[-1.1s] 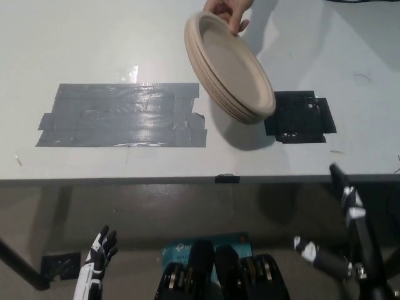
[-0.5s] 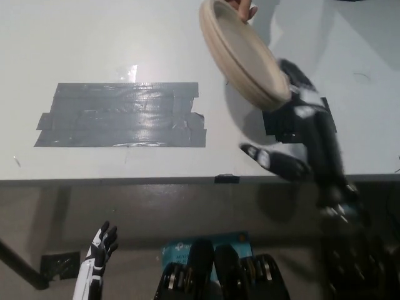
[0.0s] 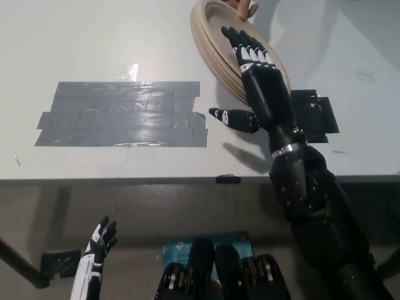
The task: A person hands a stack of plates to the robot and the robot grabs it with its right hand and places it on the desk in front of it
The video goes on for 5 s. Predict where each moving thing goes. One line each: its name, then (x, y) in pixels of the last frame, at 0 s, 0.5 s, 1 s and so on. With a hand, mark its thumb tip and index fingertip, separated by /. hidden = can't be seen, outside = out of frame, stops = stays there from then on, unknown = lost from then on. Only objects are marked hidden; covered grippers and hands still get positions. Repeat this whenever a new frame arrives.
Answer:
stack of beige paper plates: (241, 53) (248, 55) (248, 68) (254, 47) (285, 19) (316, 49) (317, 79) (309, 101) (307, 111) (303, 116) (303, 116)
left robot hand: (104, 231)/(106, 217) (104, 229)/(106, 215) (104, 230)/(106, 216) (104, 230)/(106, 216) (103, 229)/(106, 216) (99, 228)/(102, 215) (97, 227)/(99, 214) (97, 227)/(99, 214) (99, 227)/(101, 214) (101, 222)/(103, 209) (103, 213)/(105, 199)
right robot hand: (209, 111)/(223, 28) (219, 108)/(232, 29) (241, 100)/(246, 56) (258, 68)/(267, 58) (279, 39)/(294, 31) (308, 62)/(319, 53) (312, 92)/(320, 79) (294, 119)/(303, 80) (278, 138)/(288, 63) (278, 137)/(286, 60) (279, 127)/(295, 43)
human hand: (242, 19)/(214, 4) (252, 16)/(225, 2) (246, 30)/(217, 23) (234, 32)/(206, 27) outside outside outside outside outside outside outside

